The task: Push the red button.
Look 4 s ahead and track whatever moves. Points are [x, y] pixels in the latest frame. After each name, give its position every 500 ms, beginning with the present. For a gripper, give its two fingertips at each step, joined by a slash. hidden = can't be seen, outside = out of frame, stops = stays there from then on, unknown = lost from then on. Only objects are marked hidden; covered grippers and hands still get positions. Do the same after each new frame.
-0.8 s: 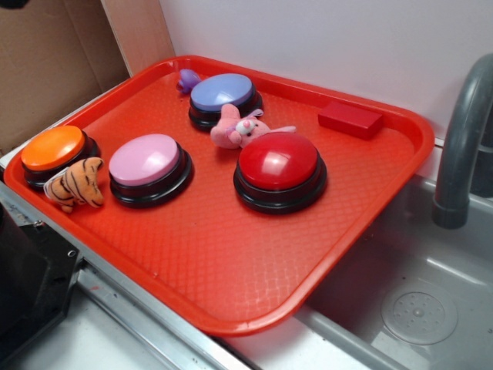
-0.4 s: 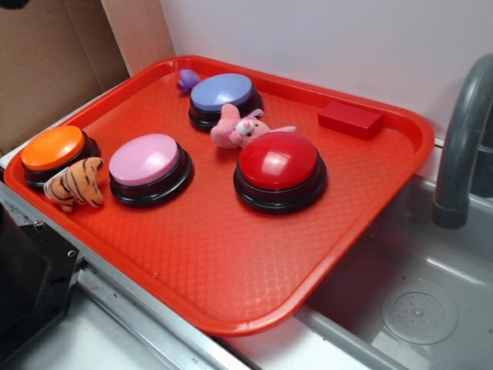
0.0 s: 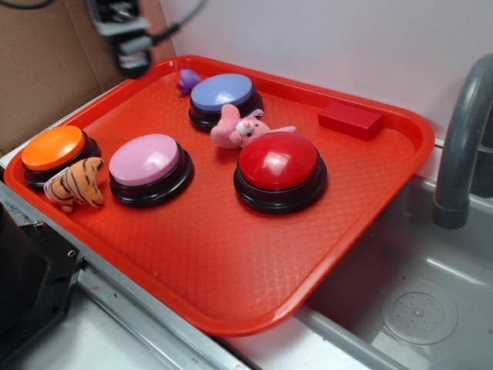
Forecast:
robot's right gripper: [116, 39]/[139, 69] [211, 76]/[223, 113] [262, 118]/[281, 154] [289, 124]/[307, 163] [271, 149]/[297, 190] [253, 125]/[273, 167] [235, 80]/[256, 119] [225, 77]/[246, 115] [213, 65]/[233, 102]

